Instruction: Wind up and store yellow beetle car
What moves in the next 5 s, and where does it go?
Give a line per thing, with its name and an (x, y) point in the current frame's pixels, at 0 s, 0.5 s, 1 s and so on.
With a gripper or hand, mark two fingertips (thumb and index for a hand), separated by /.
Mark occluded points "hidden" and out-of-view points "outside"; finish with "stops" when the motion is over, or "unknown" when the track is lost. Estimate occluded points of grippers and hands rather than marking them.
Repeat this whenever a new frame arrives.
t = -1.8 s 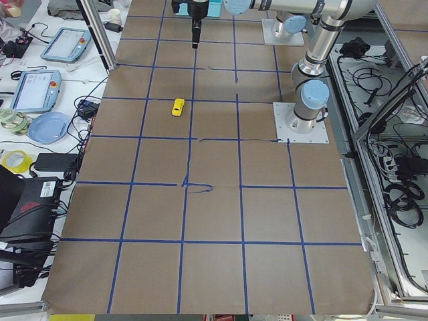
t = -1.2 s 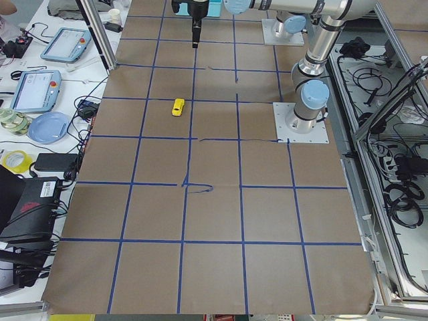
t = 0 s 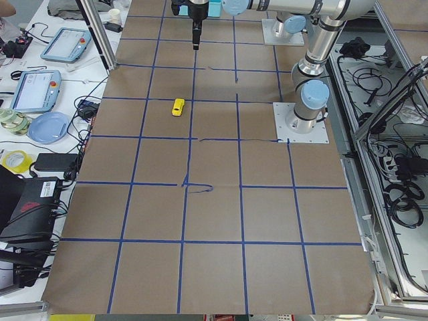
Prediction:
hand on the left: (13, 9)/(15, 13) (13, 9)/(16, 13) (13, 9)/(16, 13) (14, 9)/(16, 13) (14, 9)/(17, 13) (14, 9)/(17, 12) (14, 7)/(17, 11) (13, 5)/(16, 8) (19, 4)/(23, 8) (31, 6)/(36, 9) (42, 7)/(48, 11)
robot's left gripper: (196, 50)/(197, 36) (189, 49)/(193, 36) (187, 54)/(192, 41) (177, 67)/(189, 56) (171, 80)/(188, 74) (169, 95)/(186, 96) (171, 100)/(187, 102) (171, 104)/(186, 106) (173, 105)/(184, 106) stops

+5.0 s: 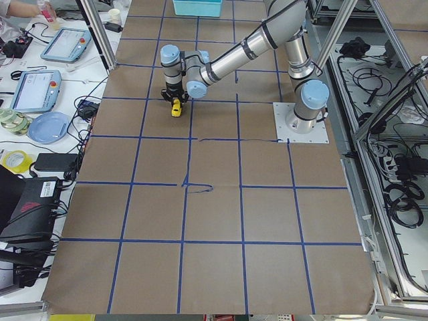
yellow beetle toy car: (177, 108) (177, 110) (176, 114) (176, 120) (176, 123) (178, 115) (181, 106) (185, 95) (191, 54) (196, 21) (196, 21)
robot's left gripper: (174, 106)/(181, 107) (173, 108)/(181, 108) (174, 110)/(181, 110) (173, 114)/(181, 115) (173, 125)/(180, 125) (173, 137)/(181, 137) (169, 138)/(184, 138) (167, 133)/(185, 134) (169, 112)/(187, 111) (177, 83)/(193, 79) (187, 58)/(201, 49)

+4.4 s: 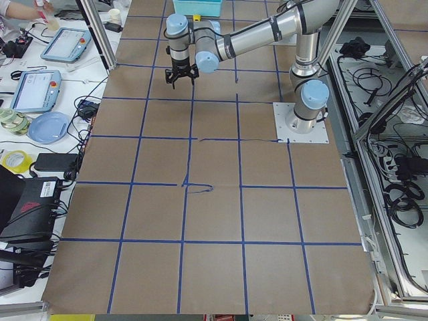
hand on the left: (40, 8)/(47, 11) (40, 8)/(47, 11) (40, 8)/(47, 11) (38, 8)/(44, 11) (29, 6)/(33, 11) (20, 5)/(23, 10) (22, 8)/(25, 12) (28, 11)/(31, 15) (31, 14)/(36, 18) stops
robot's left gripper: (175, 88)/(192, 84) (186, 61)/(200, 53) (196, 49)/(203, 37) (201, 45)/(205, 33) (200, 48)/(203, 35) stops
robot's right gripper: outside outside outside outside outside outside outside outside outside (207, 4)/outside (210, 15)/(199, 11)

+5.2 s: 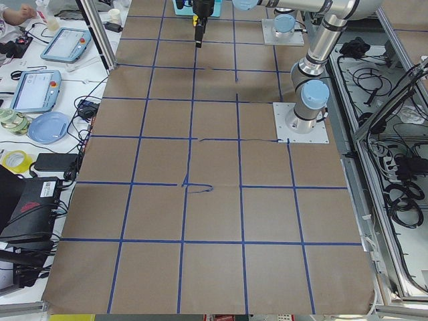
yellow beetle toy car: (196, 21) (196, 21) (196, 21) (196, 21) (196, 21) (196, 21) (196, 20) (191, 14) (187, 9) hidden hidden
robot's right gripper: (209, 16)/(196, 13) (207, 16)/(194, 15) (205, 17)/(192, 15) (205, 16)/(192, 15) (205, 18)/(192, 17) (204, 20)/(193, 20) (201, 21)/(195, 21) (197, 19)/(191, 19) (192, 6)/(186, 6) outside outside

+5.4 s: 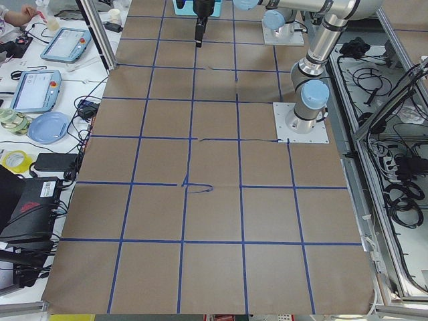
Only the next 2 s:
robot's right gripper: (208, 3)/(202, 3) outside outside outside outside

